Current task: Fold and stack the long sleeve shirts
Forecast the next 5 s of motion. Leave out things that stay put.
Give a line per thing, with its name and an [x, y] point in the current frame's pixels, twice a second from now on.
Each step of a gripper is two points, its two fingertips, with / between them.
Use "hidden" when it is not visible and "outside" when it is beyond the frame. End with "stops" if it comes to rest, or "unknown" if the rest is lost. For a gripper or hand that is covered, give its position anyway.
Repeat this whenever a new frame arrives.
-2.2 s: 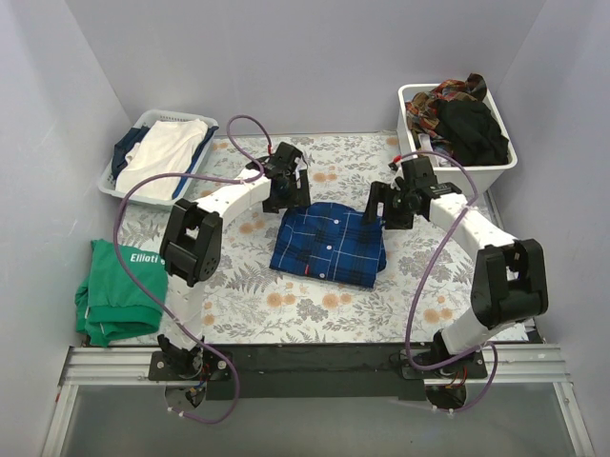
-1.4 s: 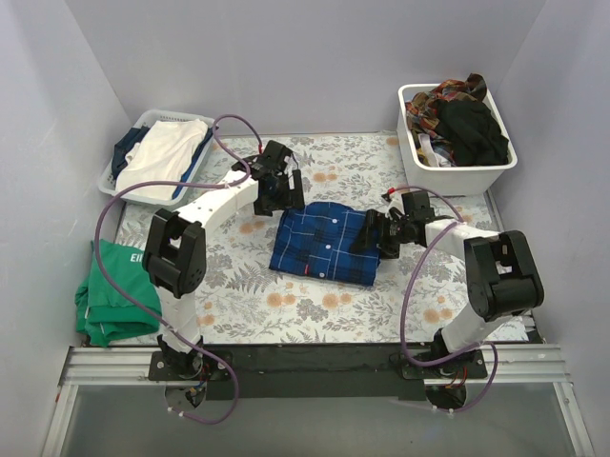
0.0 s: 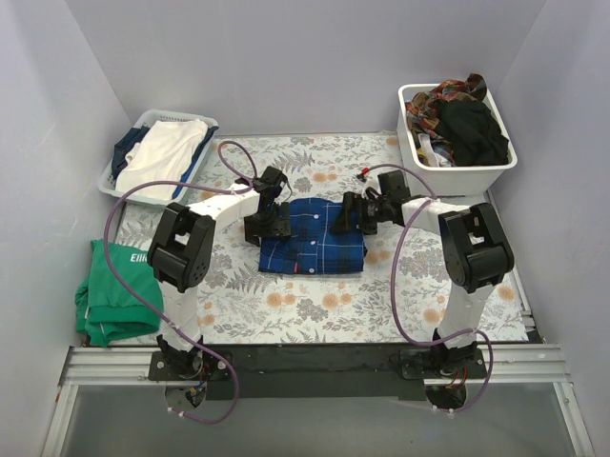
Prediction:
blue plaid shirt: [314, 237] [310, 242] [324, 229] [365, 205] [397, 174] [361, 202] [338, 227] [330, 238] stops
robot's left gripper: [260, 245]/[284, 243] [263, 245]/[286, 243] [268, 200]/[296, 194] [246, 192]/[273, 181] [251, 193]/[276, 180] [242, 201]/[266, 187] [220, 198]/[243, 182] [229, 197]/[252, 182] [281, 220]/[305, 214] [288, 247]/[308, 242] [287, 253]/[306, 249]
robot's right gripper: [330, 231]/[347, 234] [328, 245]/[328, 245] [339, 228]/[339, 228] [379, 197]/[380, 197] [422, 162]/[422, 162] [349, 221]/[349, 221] [301, 245]/[320, 221] [291, 210]/[319, 191] [336, 204]/[362, 197] [335, 204]/[358, 203] [336, 217]/[358, 217]

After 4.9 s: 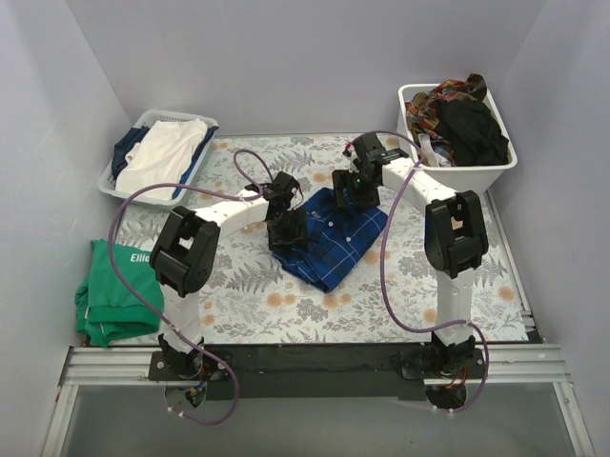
blue plaid shirt: [330, 238] [324, 235] [318, 232] [316, 229] [304, 210] [301, 214] stops
robot's left gripper: [288, 253]/[307, 250] [274, 228]/[292, 224] [282, 219]/[298, 216] [290, 218]/[291, 217] [280, 187]/[282, 186] [262, 220]/[271, 216] [254, 193]/[273, 186] [255, 202]/[274, 196] [261, 207]/[280, 199] [273, 199]/[275, 198] [272, 189]/[273, 188]
robot's right gripper: [335, 212]/[357, 211] [337, 234]/[357, 235] [326, 227]/[344, 231] [325, 224]/[343, 229] [325, 219]/[343, 223] [332, 207]/[354, 211] [335, 206]/[357, 210] [336, 209]/[357, 213] [336, 211]/[358, 216] [334, 210]/[349, 215] [339, 214]/[339, 214]

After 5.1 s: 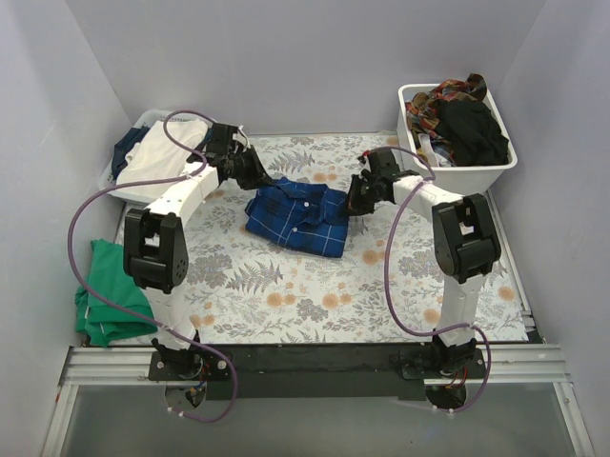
blue plaid shirt: [298, 217] [296, 214] [296, 214] [296, 214] [297, 212] [298, 209] [299, 210] [304, 221] [310, 235] [315, 245] [315, 245]
robot's left gripper: [272, 184]/[273, 183] [267, 178]/[275, 174] [243, 170]/[261, 162] [267, 188]/[283, 180] [270, 212]/[284, 205] [268, 193]/[285, 185] [235, 161]/[252, 149] [244, 180]/[260, 168] [263, 199]/[281, 191] [271, 222]/[289, 214] [272, 226]/[287, 220]
robot's right gripper: [340, 213]/[340, 213] [332, 208]/[337, 210] [340, 196]/[350, 199] [327, 198]/[336, 200] [327, 214]/[335, 216] [334, 200]/[343, 201] [277, 199]/[286, 197] [288, 236]/[296, 233] [295, 254]/[305, 250] [296, 225]/[310, 220] [319, 214]/[334, 212]

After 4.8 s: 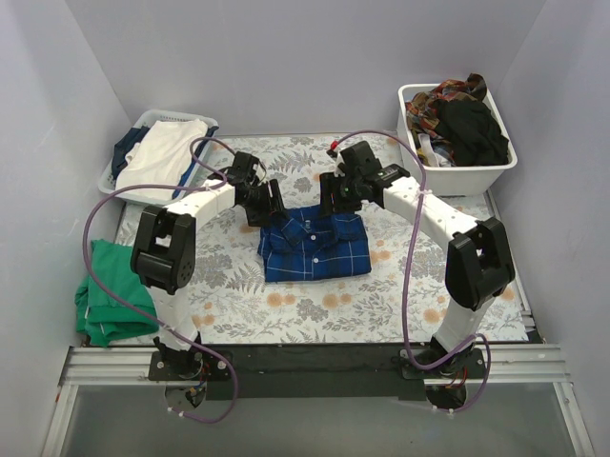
blue plaid shirt: [315, 245] [315, 245] [313, 243] [307, 235] [304, 233] [303, 232] [306, 233] [309, 234] [307, 234] [297, 230] [305, 236]
robot's left gripper: [272, 225]/[289, 218] [267, 227]/[282, 222] [276, 226]/[277, 226] [276, 190]/[278, 190] [271, 208]/[273, 207] [259, 194]/[281, 185] [249, 180]/[272, 170] [246, 194]/[270, 184] [244, 210]/[268, 200] stops
robot's right gripper: [318, 214]/[334, 212] [321, 219]/[336, 217] [320, 222]/[334, 221] [315, 215]/[329, 214] [318, 212]/[331, 211] [318, 226]/[330, 225] [312, 227]/[324, 226] [323, 213]/[347, 213] [342, 249]/[368, 251] [323, 238]/[342, 244] [338, 249]/[338, 249]

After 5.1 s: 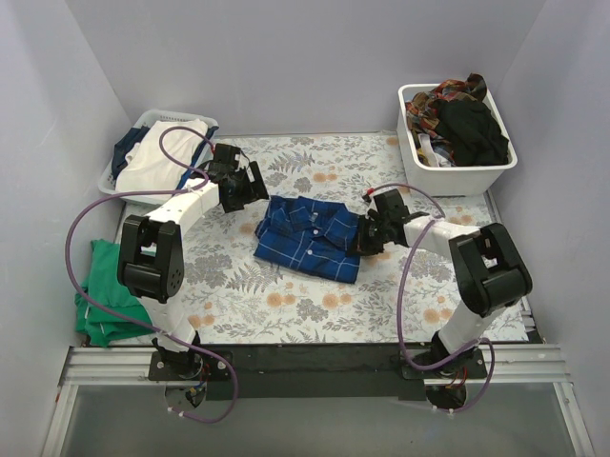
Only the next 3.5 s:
blue plaid shirt: [309, 238] [362, 247] [408, 245] [449, 237] [469, 228] stops
robot's left gripper: [244, 207]/[268, 197] [246, 200]/[269, 190] [245, 200]/[269, 190] [244, 200]/[268, 190] [243, 199]/[267, 189] [242, 200]/[268, 189] [236, 197]/[265, 185] [235, 196]/[265, 186]
robot's right gripper: [348, 253]/[348, 253] [403, 264]/[403, 264] [462, 251]/[462, 251] [501, 253]/[501, 253] [509, 219]/[522, 222] [494, 229]/[520, 238] [415, 211]/[443, 212] [368, 219]/[394, 213]

